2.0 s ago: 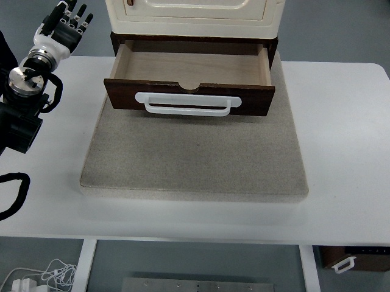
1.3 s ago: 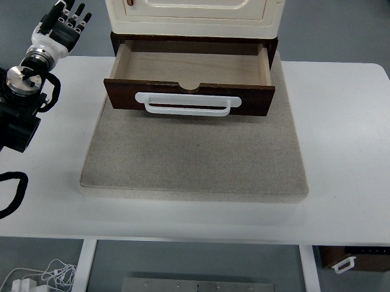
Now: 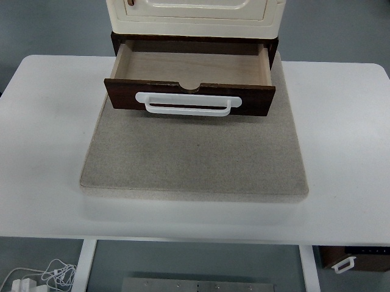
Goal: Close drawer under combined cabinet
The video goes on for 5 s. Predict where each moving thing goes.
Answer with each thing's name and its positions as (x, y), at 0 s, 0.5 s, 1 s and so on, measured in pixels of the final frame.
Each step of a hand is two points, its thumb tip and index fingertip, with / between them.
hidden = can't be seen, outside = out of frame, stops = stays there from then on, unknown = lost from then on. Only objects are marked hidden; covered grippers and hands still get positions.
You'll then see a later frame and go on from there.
dark wooden drawer with white handle: (190, 80) (190, 80) (190, 80) (190, 80) (190, 80) (190, 80) (190, 80) (190, 78) (191, 76) (191, 70) (192, 64)
black and white robot hand: outside outside outside outside outside (259, 173)/(305, 121) (205, 208)/(245, 174) (192, 191)/(228, 159) (183, 170)/(216, 140) (182, 155)/(212, 124) (181, 140)/(207, 110)

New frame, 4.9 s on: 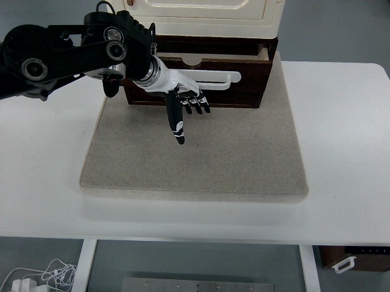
black and white robot hand: (182, 142)/(208, 112) (179, 132)/(203, 102) (177, 122)/(199, 91) (202, 118)/(231, 84) (223, 116)/(258, 80) outside outside outside outside outside (63, 1)/(71, 0)

